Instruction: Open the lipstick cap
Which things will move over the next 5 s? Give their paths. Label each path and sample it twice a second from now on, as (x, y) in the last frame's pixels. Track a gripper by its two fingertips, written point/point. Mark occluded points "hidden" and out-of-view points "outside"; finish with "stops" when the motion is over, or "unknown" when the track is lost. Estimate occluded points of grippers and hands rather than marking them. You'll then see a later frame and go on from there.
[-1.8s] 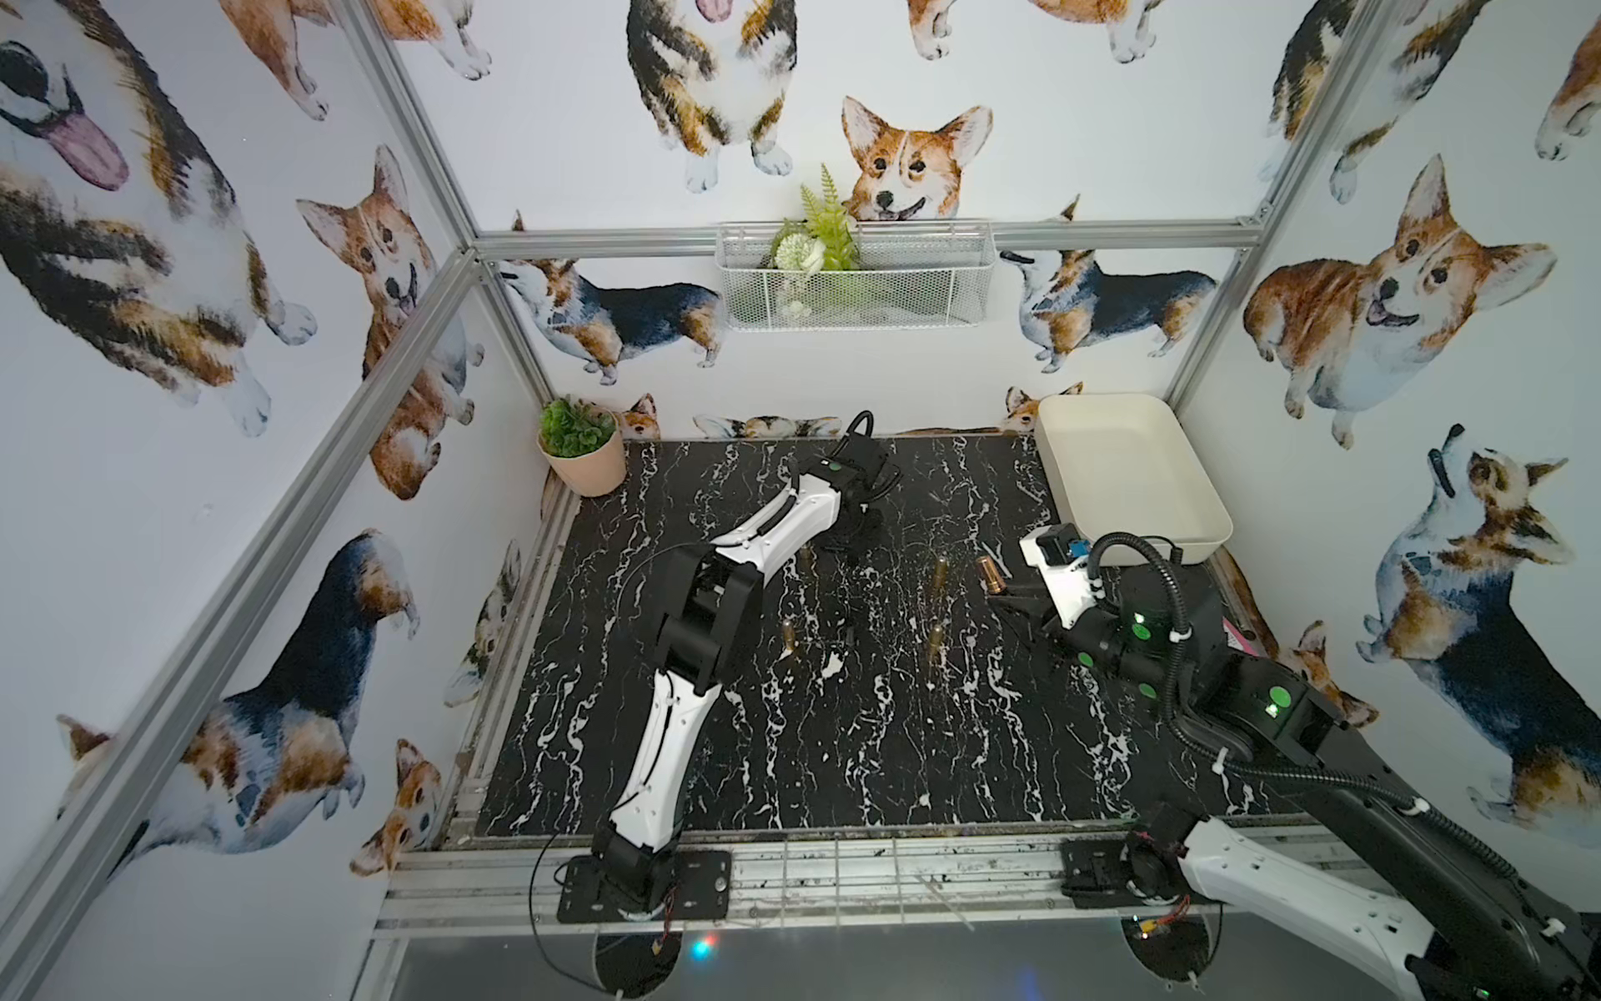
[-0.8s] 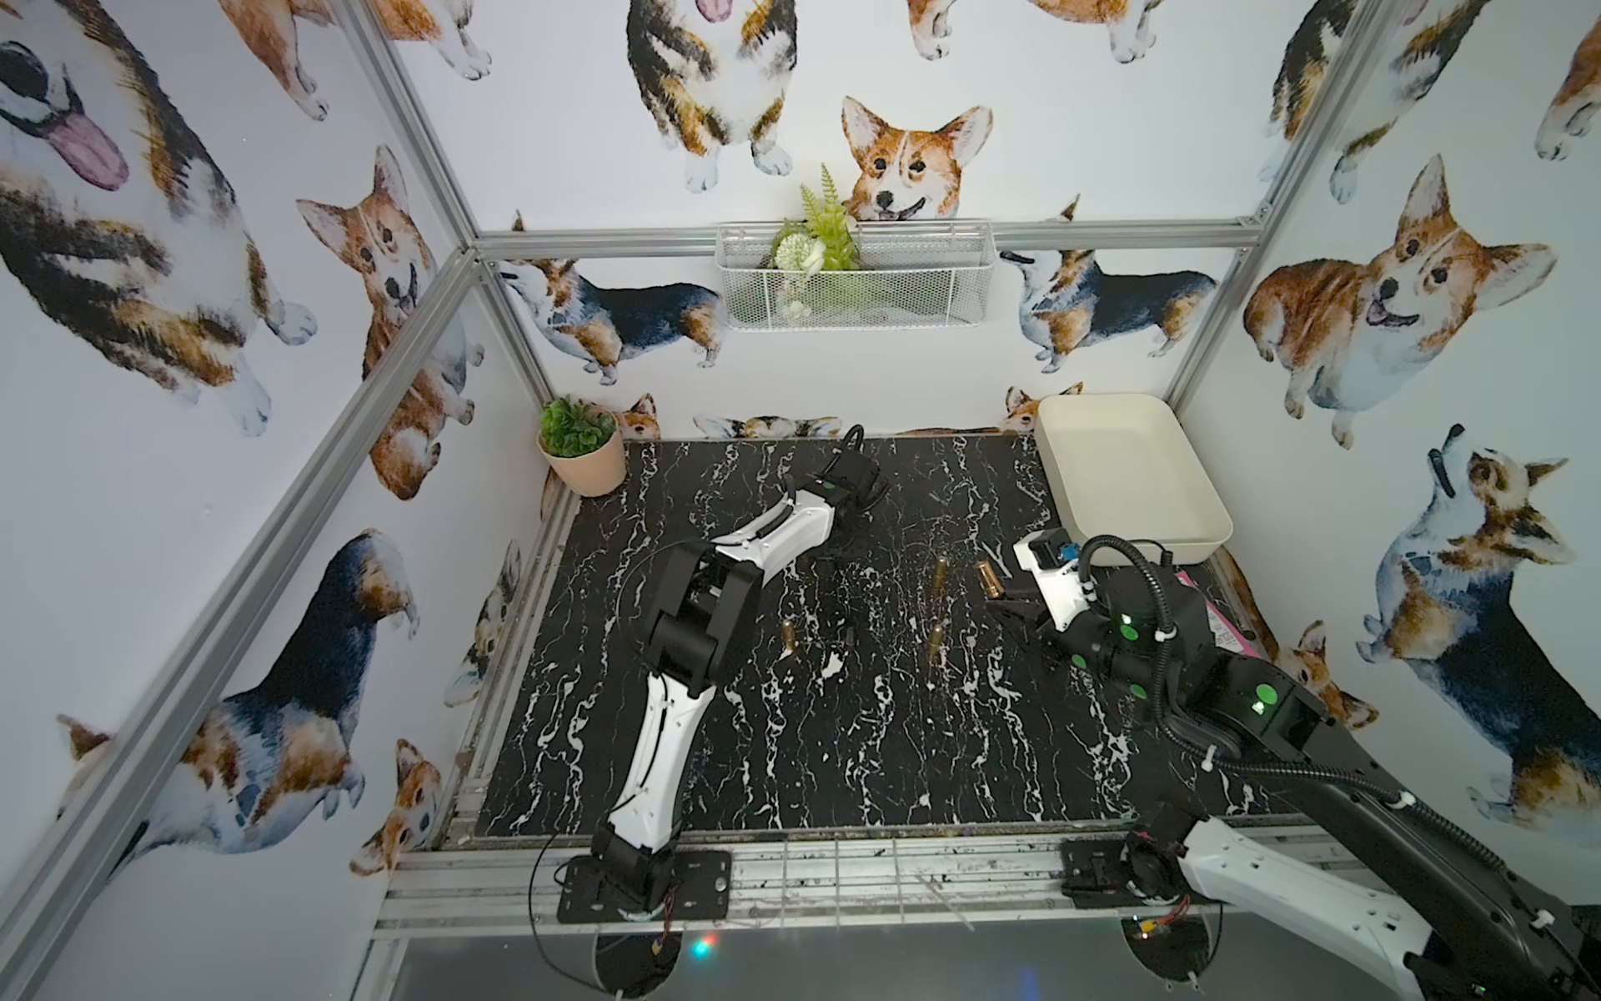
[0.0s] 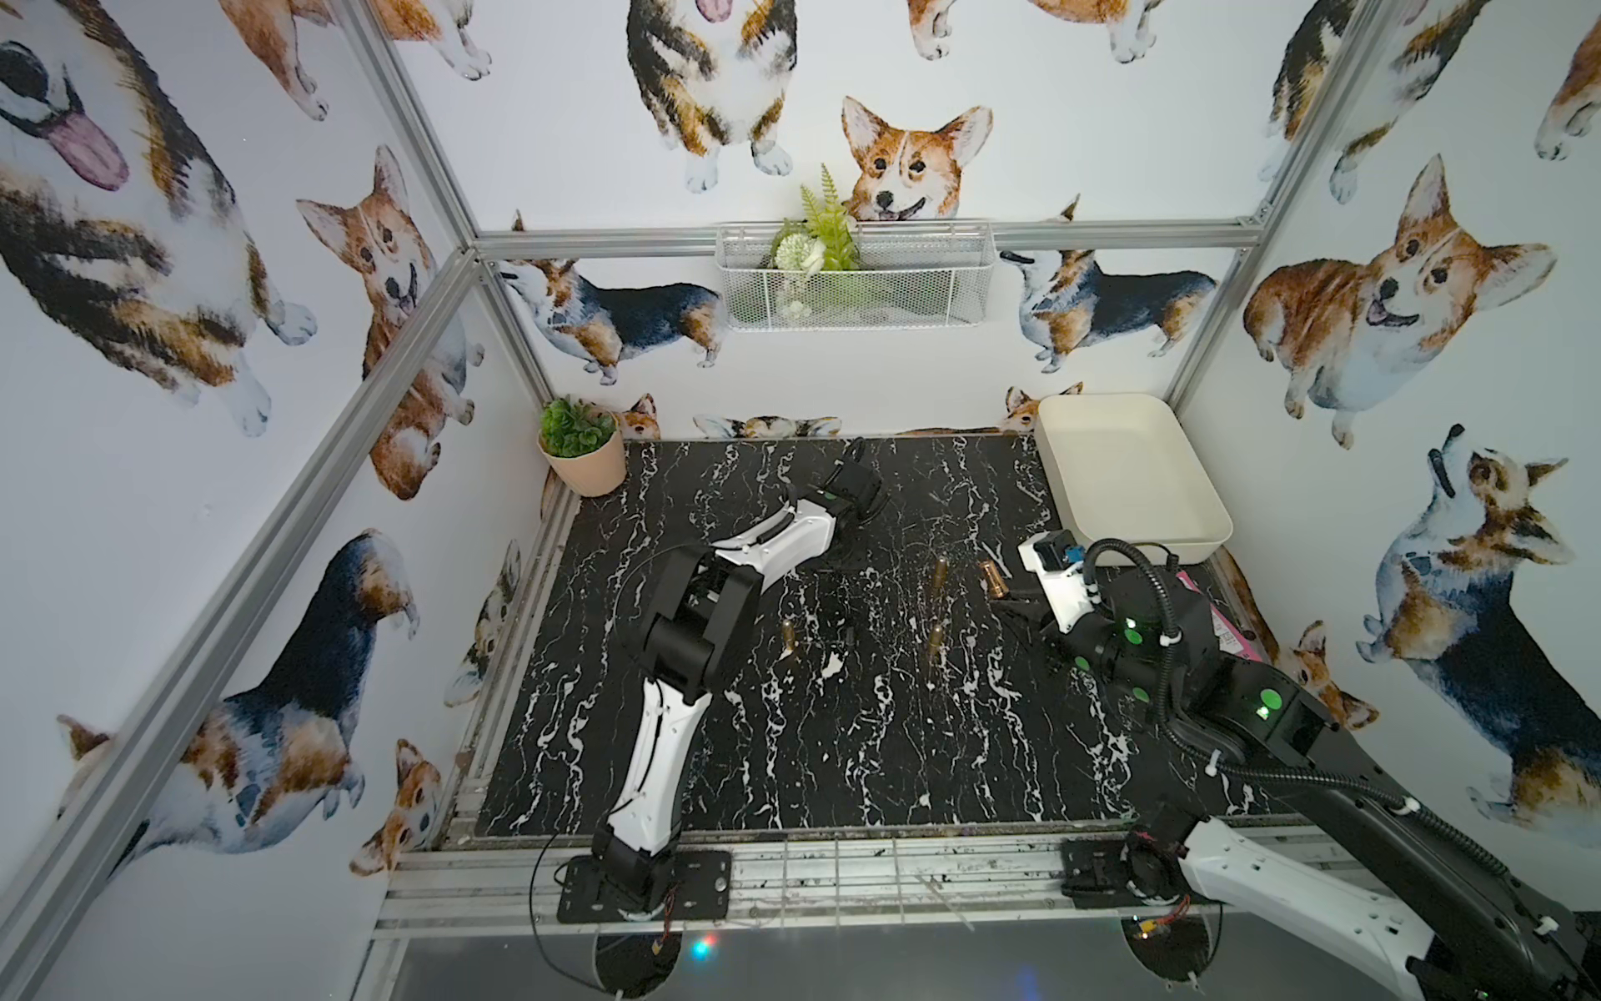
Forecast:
rose-gold lipstick cap: (996, 578) (996, 578) (989, 578) (965, 575) (951, 570) (946, 568) (946, 568) (946, 567) (946, 566) (936, 550) (894, 546)
left gripper: (798, 538)/(810, 543) (796, 538)/(818, 543) (826, 518)/(848, 522) (902, 515)/(922, 505) (928, 549)/(948, 538) (938, 565)/(957, 552) (938, 564)/(953, 555) (937, 562)/(950, 554) (936, 559)/(949, 552) (924, 539)/(936, 533) (886, 533)/(901, 532)
right gripper: (993, 601)/(1008, 593) (993, 601)/(1008, 593) (989, 600)/(1004, 593) (965, 598)/(980, 590) (951, 591)/(966, 583) (946, 588)/(961, 581) (946, 588)/(961, 581) (945, 589)/(962, 579) (944, 590)/(964, 577) (951, 593)/(971, 578) (981, 589)/(999, 576)

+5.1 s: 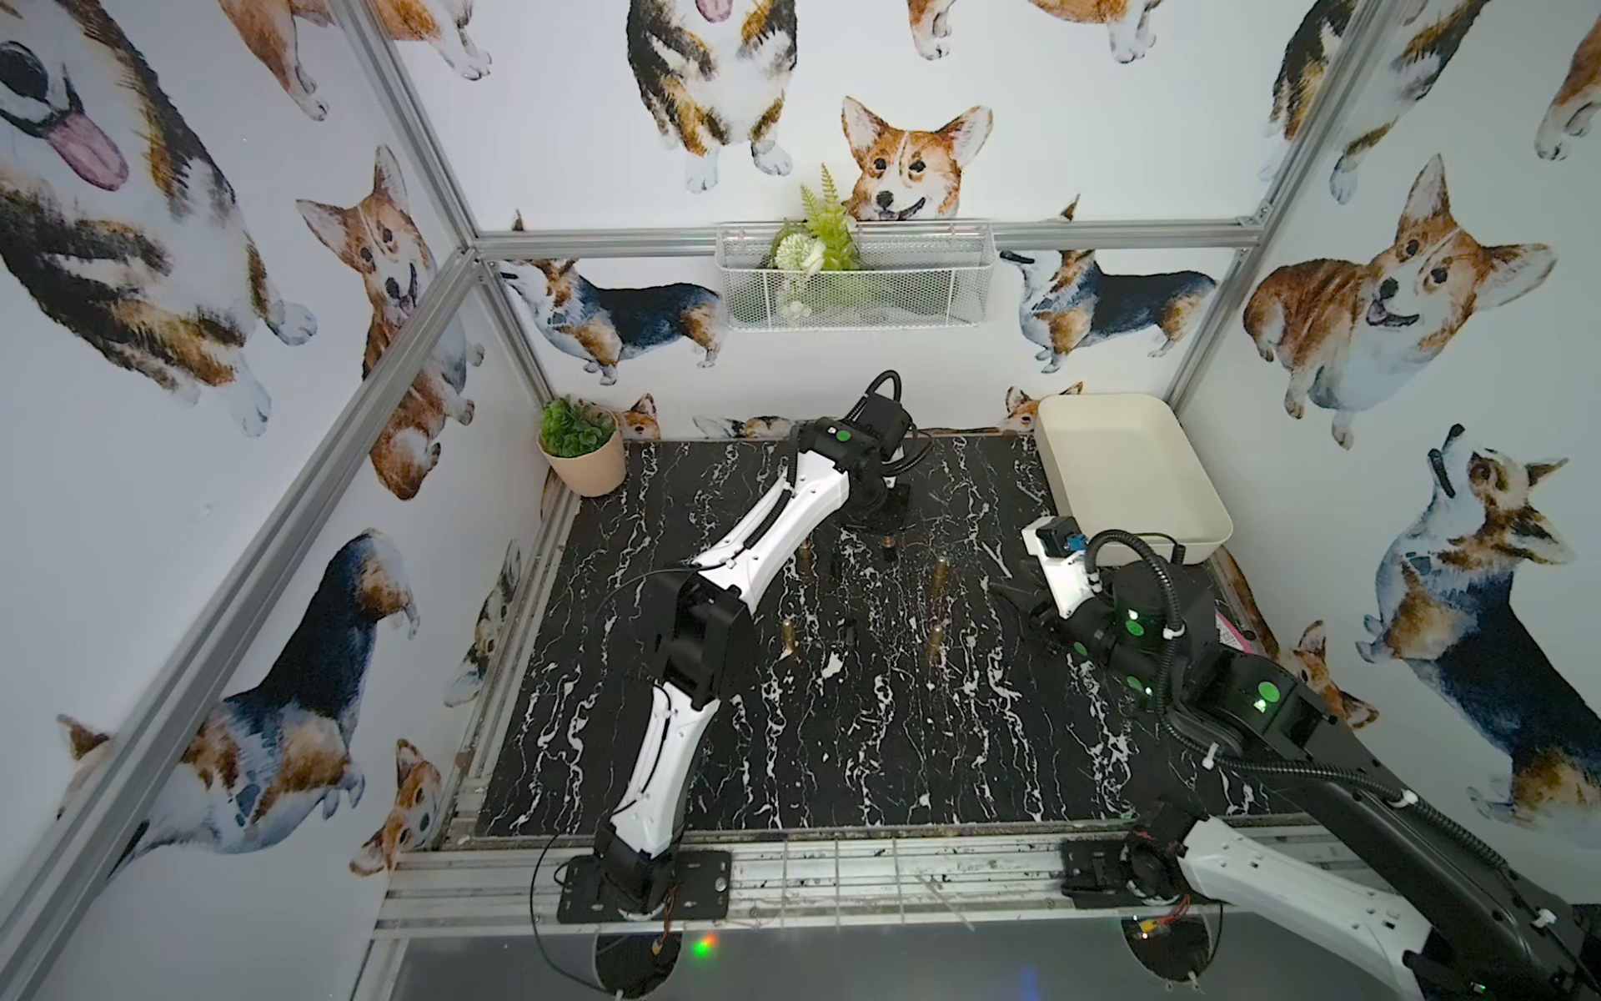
left gripper: (881, 533)/(896, 533) (866, 541)/(881, 543) (861, 541)/(876, 543) (860, 540)/(876, 543) (856, 536)/(879, 541) (868, 527)/(891, 532) (919, 541)/(947, 544) (928, 564)/(956, 566) stops
right gripper: (986, 588)/(1003, 576) (991, 593)/(1008, 581) (990, 598)/(1008, 586) (988, 601)/(1005, 588) (986, 601)/(1003, 588) (989, 600)/(1007, 588) (1012, 597)/(1029, 587) (1021, 608)/(1038, 598) stops

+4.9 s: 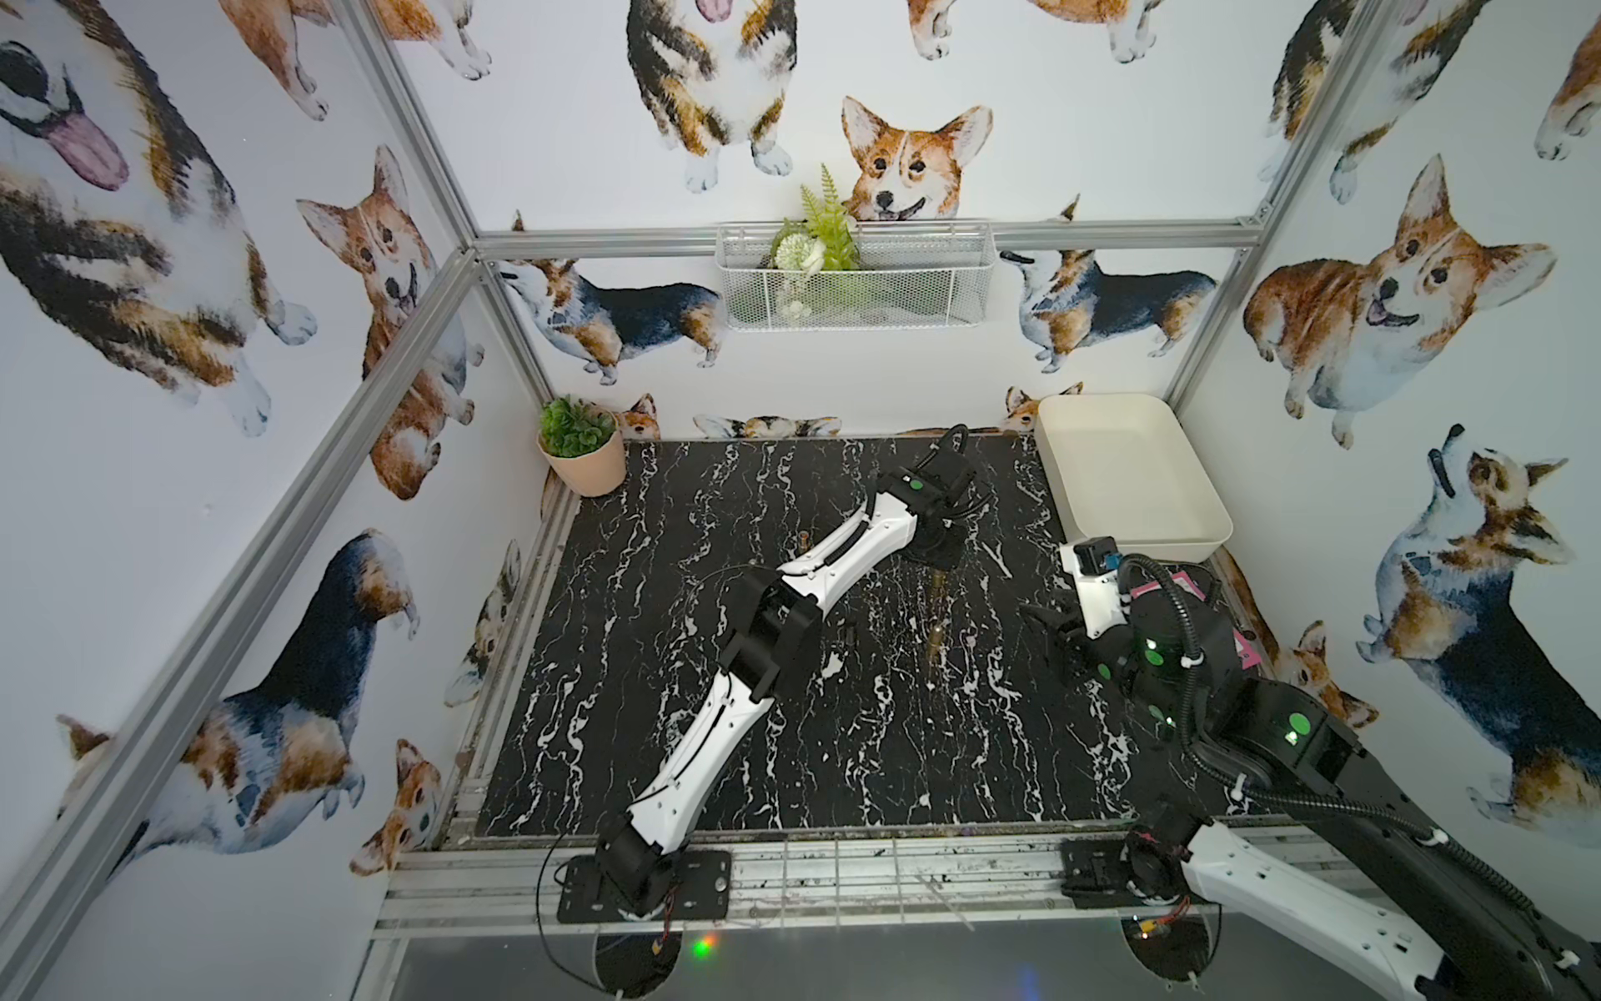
gold lipstick base: (941, 568) (941, 568) (939, 542) (947, 541) (960, 551) (965, 553) (966, 553) (966, 553) (967, 553) (956, 538) (926, 533)
gold lipstick cap: (938, 583) (938, 583) (938, 557) (953, 556) (971, 566) (979, 568) (979, 568) (978, 570) (978, 571) (987, 581) (1017, 586)
left gripper: (933, 568)/(948, 568) (933, 568)/(948, 568) (931, 540)/(946, 540) (938, 538)/(953, 534) (950, 548)/(965, 539) (955, 551)/(968, 541) (956, 551)/(970, 541) (957, 552)/(972, 544) (960, 552)/(975, 544) (947, 533)/(962, 527) (917, 530)/(932, 530)
right gripper: (1021, 611)/(1038, 601) (1023, 613)/(1040, 603) (1012, 615)/(1030, 603) (995, 602)/(1012, 589) (976, 591)/(997, 576) (976, 591)/(996, 574) (978, 589)/(996, 573) (975, 588)/(991, 576) (975, 590)/(990, 580) (985, 601)/(1000, 591) (1012, 606)/(1027, 599)

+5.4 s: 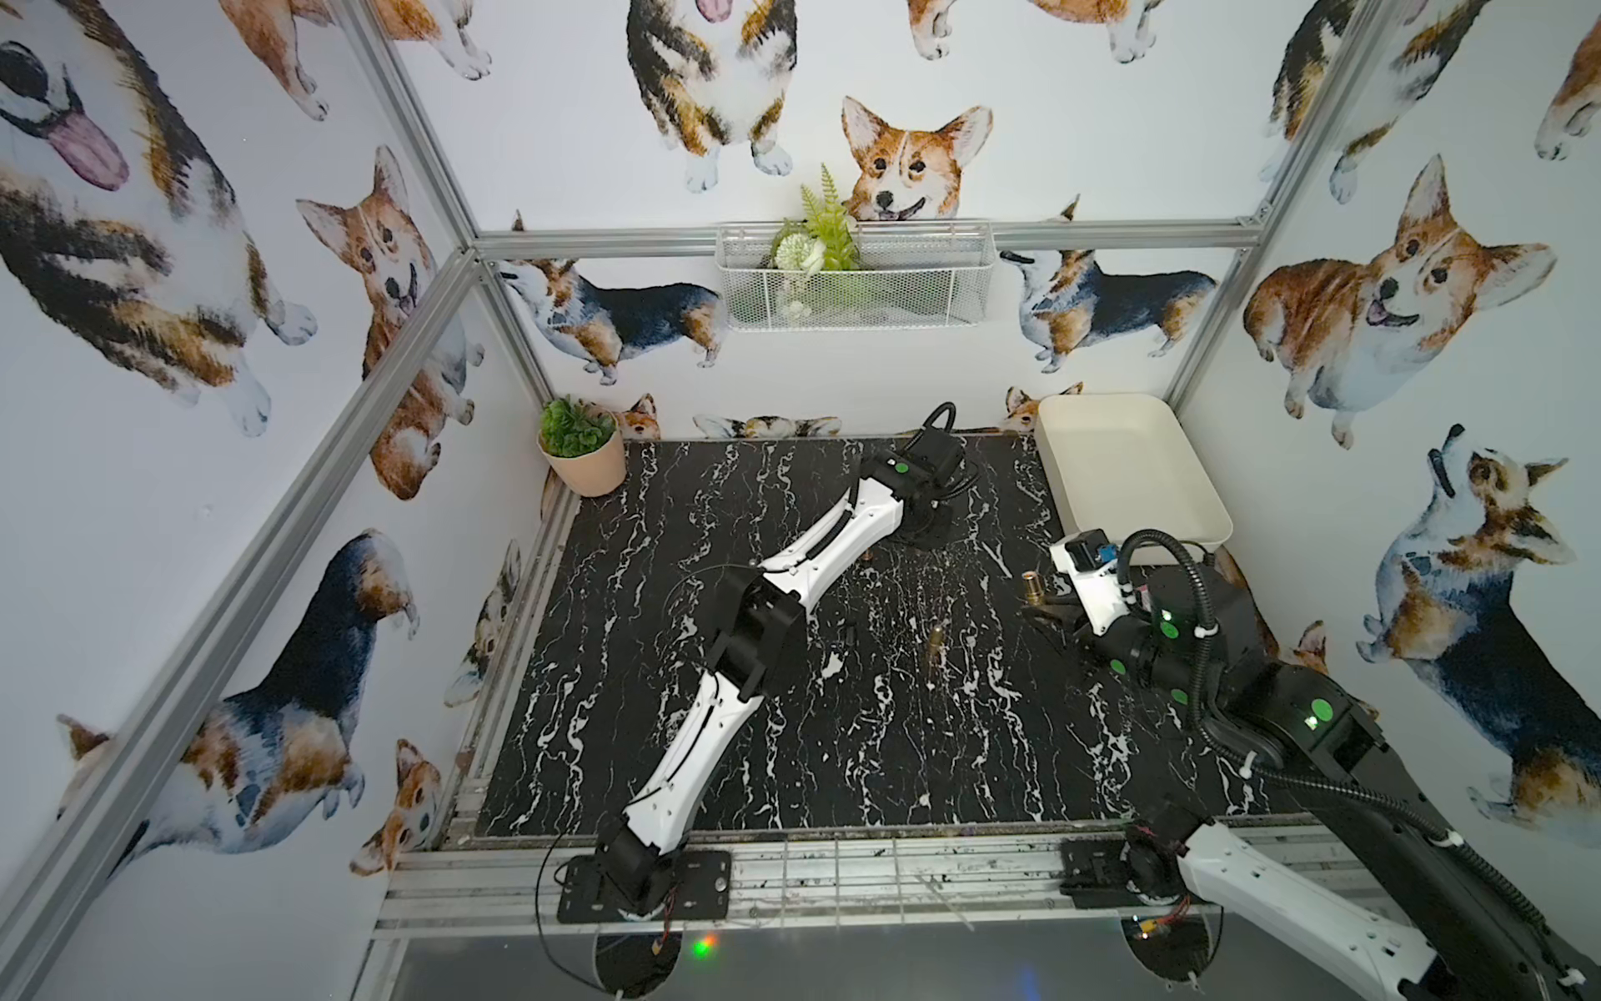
gold lipstick cap: (1031, 588) (1034, 590) (1035, 592) (1033, 593) (1030, 593) (1018, 591) (1006, 587) (993, 584) stops
left gripper: (910, 546)/(926, 548) (908, 553)/(923, 555) (906, 558)/(921, 561) (903, 558)/(923, 562) (904, 551)/(929, 555) (916, 526)/(941, 526) (938, 540)/(962, 536) (961, 555)/(984, 546) (972, 566)/(995, 556) stops
right gripper: (1026, 608)/(1041, 601) (1027, 610)/(1042, 602) (1027, 612)/(1042, 604) (1026, 613)/(1041, 606) (1023, 612)/(1038, 605) (1013, 608)/(1028, 601) (1001, 605)/(1016, 597) (988, 601)/(1003, 594) stops

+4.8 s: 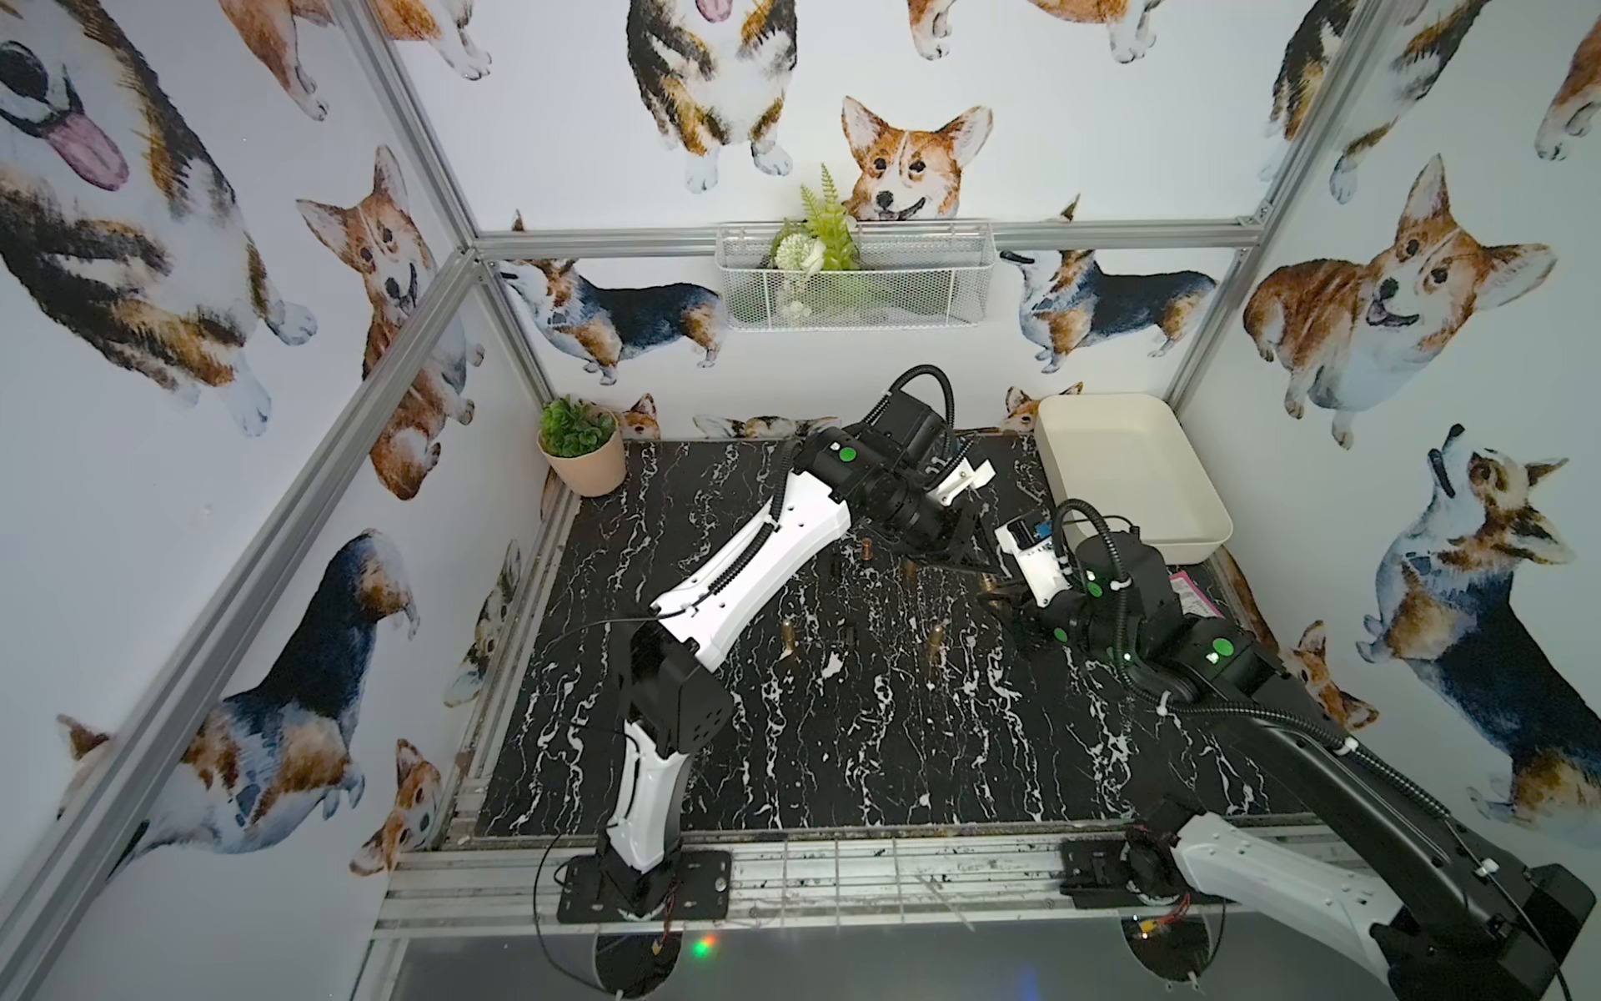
gold lipstick cap: (986, 581) (986, 581) (986, 581) (985, 579) (974, 566) (948, 551) (946, 553) stops
left gripper: (976, 573)/(996, 566) (976, 573)/(991, 568) (976, 573)/(991, 568) (974, 570)/(989, 565) (962, 551)/(977, 547) (940, 539)/(955, 539) (938, 546)/(953, 548) (938, 556)/(953, 558) (936, 556)/(955, 559) (934, 556)/(957, 560) (923, 535)/(948, 540)
right gripper: (981, 598)/(996, 591) (981, 598)/(996, 591) (978, 598)/(998, 591) (977, 601)/(1002, 588) (994, 601)/(1016, 589) (1031, 607)/(1051, 597) (1048, 618)/(1068, 608) stops

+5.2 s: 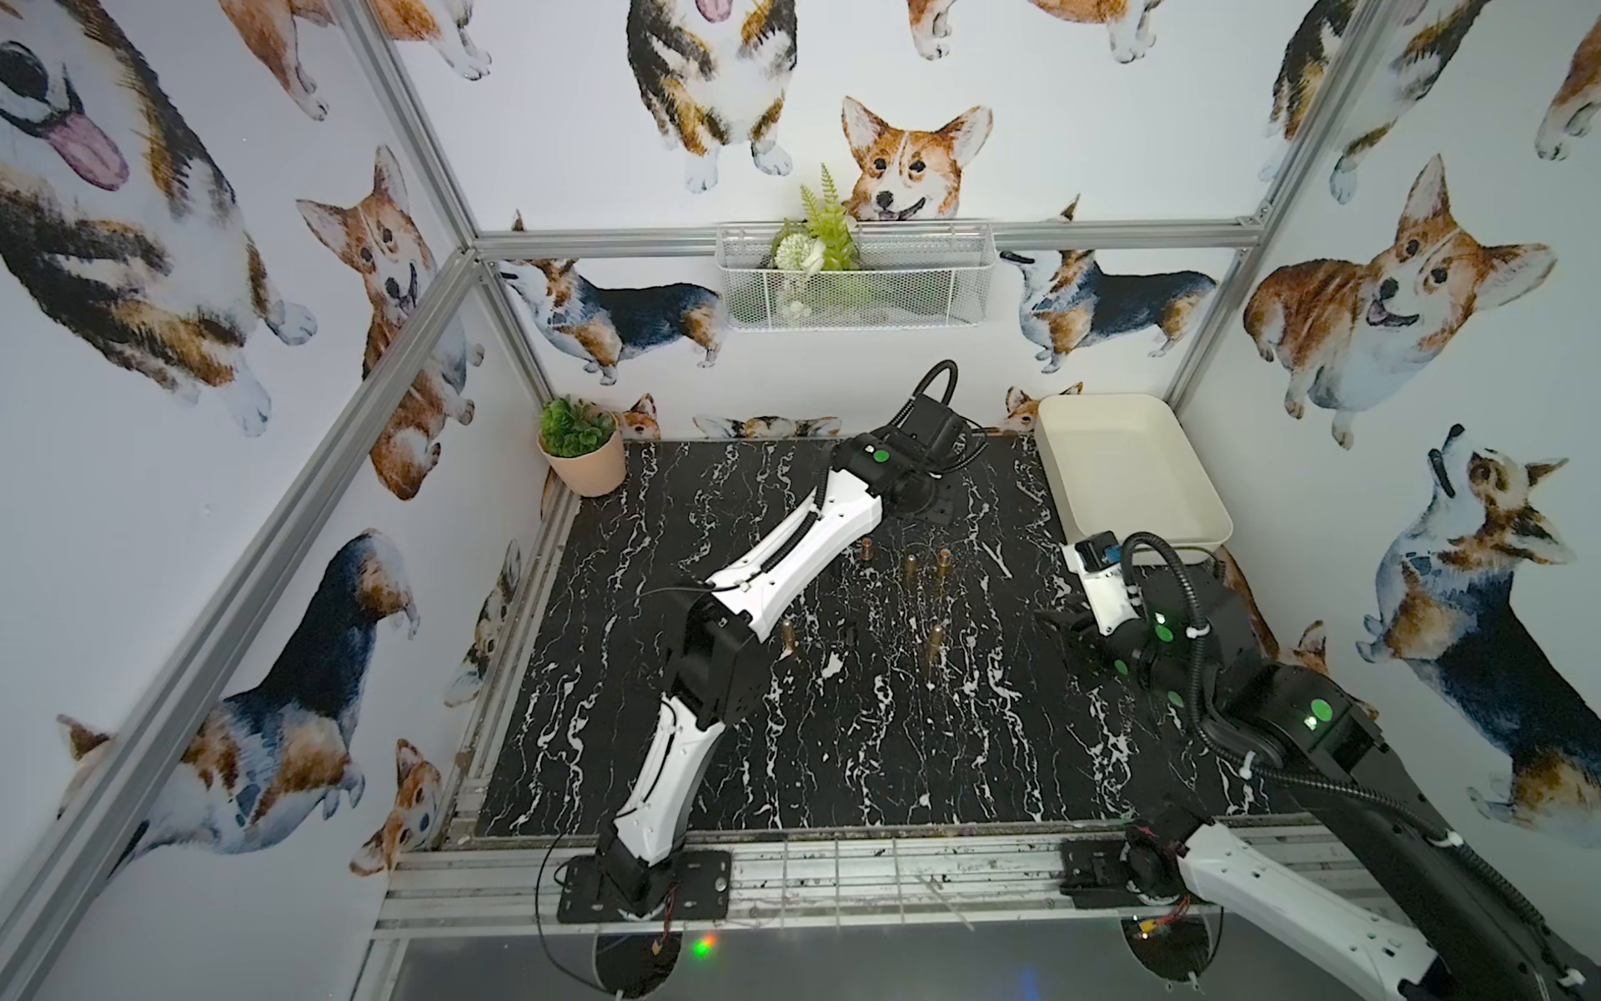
gold lipstick: (788, 638) (788, 638) (788, 638) (788, 638) (788, 638) (788, 638) (788, 638) (788, 638) (822, 617) (865, 591) (888, 596)
left gripper: (908, 513)/(933, 518) (829, 565)/(858, 564) (784, 610)/(814, 609) (776, 624)/(805, 624) (774, 623)/(804, 623) (775, 625)/(801, 625) (779, 626)/(797, 626) (780, 626)/(796, 626) (809, 608)/(823, 604) (846, 585)/(856, 576) (868, 591)/(878, 579)
right gripper: (1036, 618)/(1056, 608) (945, 604)/(963, 590) (901, 600)/(918, 585) (899, 599)/(916, 584) (899, 600)/(916, 585) (900, 601)/(918, 586) (905, 605)/(922, 590) (908, 610)/(925, 595) (907, 617)/(925, 602) stops

